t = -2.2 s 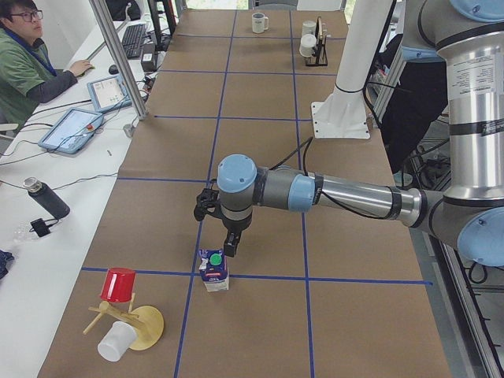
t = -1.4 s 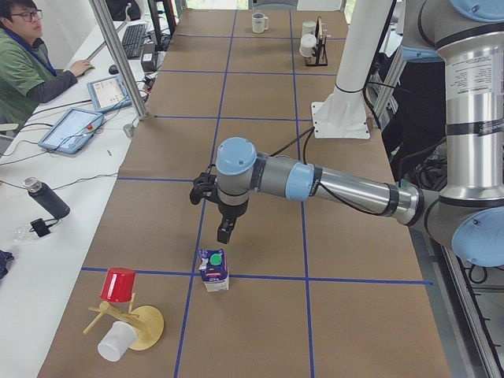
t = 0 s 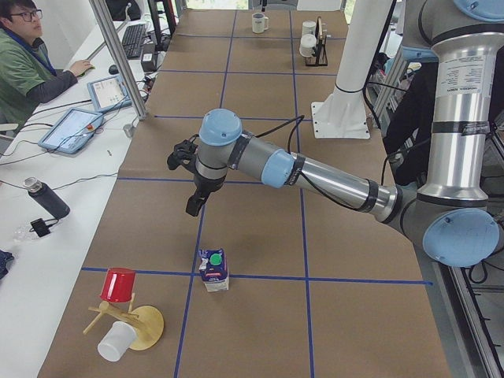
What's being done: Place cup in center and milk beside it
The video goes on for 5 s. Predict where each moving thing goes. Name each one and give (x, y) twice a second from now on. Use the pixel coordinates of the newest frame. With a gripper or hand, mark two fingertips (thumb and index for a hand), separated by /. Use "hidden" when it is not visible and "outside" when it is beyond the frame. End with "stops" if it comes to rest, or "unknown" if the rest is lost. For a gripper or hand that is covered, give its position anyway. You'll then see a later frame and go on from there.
white mug: (259, 23) (259, 23) (259, 23) (259, 23) (252, 22) (236, 20) (234, 36) (242, 65) (250, 93) (257, 107) (257, 109)
robot's left gripper: (195, 214)/(211, 192) (193, 213)/(210, 191) (193, 214)/(210, 192) (193, 214)/(210, 192) (194, 214)/(211, 192) (195, 215)/(212, 194) (195, 218)/(212, 196) (196, 222)/(212, 200) (196, 224)/(212, 201) stops
robot's right gripper: (265, 15)/(263, 8) (264, 22)/(262, 16) (261, 25)/(259, 20) (261, 26)/(259, 22) (260, 24)/(260, 24) (243, 20)/(243, 20) (223, 33)/(223, 32) (230, 70)/(230, 69) (251, 95)/(251, 95) (256, 109)/(256, 109) (256, 111)/(256, 110)

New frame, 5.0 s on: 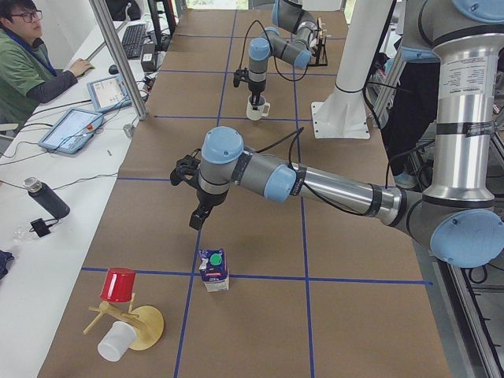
robot's left gripper: (198, 226)/(214, 204) (199, 227)/(214, 205) (198, 228)/(214, 206) (199, 229)/(214, 207) (201, 231)/(216, 208) (202, 233)/(217, 210) (205, 237)/(220, 214) (208, 242)/(222, 218) (196, 266)/(207, 239) (194, 277)/(201, 249) (205, 276)/(211, 248)
robot's right gripper: (256, 111)/(256, 110) (255, 114)/(255, 113) (254, 116)/(254, 114) (246, 113)/(248, 103) (222, 83)/(225, 72) (215, 43)/(213, 33) (237, 16)/(234, 8) (259, 10)/(258, 2) stops

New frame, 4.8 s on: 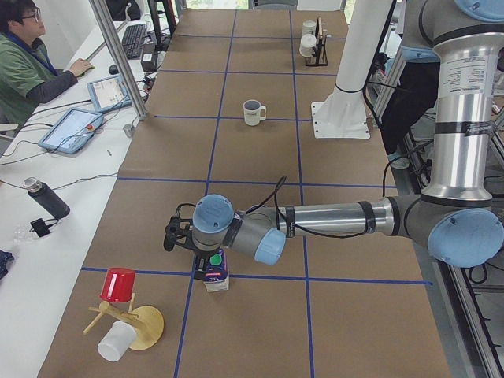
blue and white milk carton: (214, 270) (214, 270) (214, 270) (214, 270) (214, 270) (214, 266) (212, 254) (220, 216) (232, 169) (243, 124) (247, 119)
robot's left gripper: (198, 272)/(205, 244) (209, 280)/(214, 252) (208, 275)/(212, 247) (208, 280)/(213, 253) (208, 282)/(213, 256) (207, 274)/(211, 258) (207, 253)/(211, 238) (212, 200)/(213, 187) (225, 144)/(224, 135) (241, 116)/(240, 109) (246, 113)/(245, 106)

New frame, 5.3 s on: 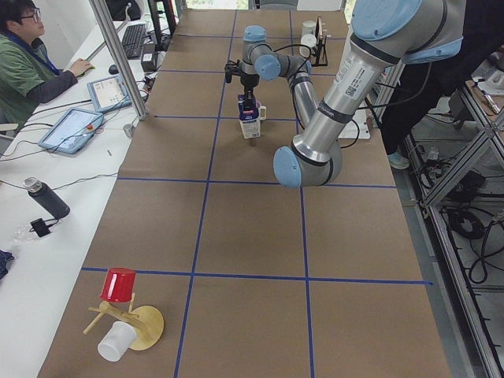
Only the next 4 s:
person's hand: (86, 60)/(94, 66) (86, 60)/(94, 66) (86, 60)/(94, 66) (86, 60)/(94, 66) (86, 60)/(94, 66) (86, 60)/(94, 66) (86, 60)/(94, 66) (82, 55)/(90, 60) (74, 46)/(82, 47)
robot's left gripper: (247, 112)/(247, 105) (245, 113)/(245, 106) (246, 113)/(246, 100) (243, 108)/(243, 93) (219, 136)/(226, 122) (200, 196)/(212, 178) (211, 264)/(221, 238) (218, 275)/(226, 246) (217, 272)/(225, 243)

